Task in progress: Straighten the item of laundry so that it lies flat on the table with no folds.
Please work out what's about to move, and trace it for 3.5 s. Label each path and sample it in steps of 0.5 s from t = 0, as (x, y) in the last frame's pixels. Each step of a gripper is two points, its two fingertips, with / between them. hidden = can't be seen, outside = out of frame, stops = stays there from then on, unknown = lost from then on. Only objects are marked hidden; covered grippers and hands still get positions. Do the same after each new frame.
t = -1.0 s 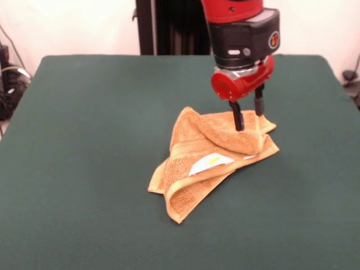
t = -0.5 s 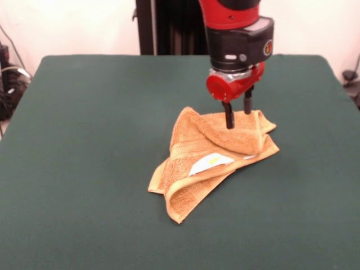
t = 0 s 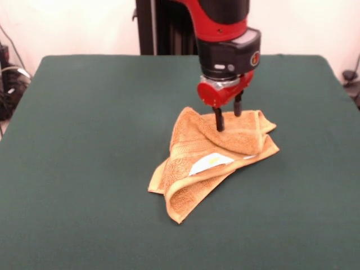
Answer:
orange towel: (208, 154) (207, 155) (207, 155) (208, 154) (208, 154) (215, 144) (219, 126) (219, 123)
gripper: (216, 128)/(229, 117) (210, 139)/(223, 129) (211, 140)/(221, 132) (217, 137)/(217, 137) (218, 135)/(218, 135) (236, 92)/(236, 92) (230, 62)/(230, 62) (215, 35)/(215, 35)

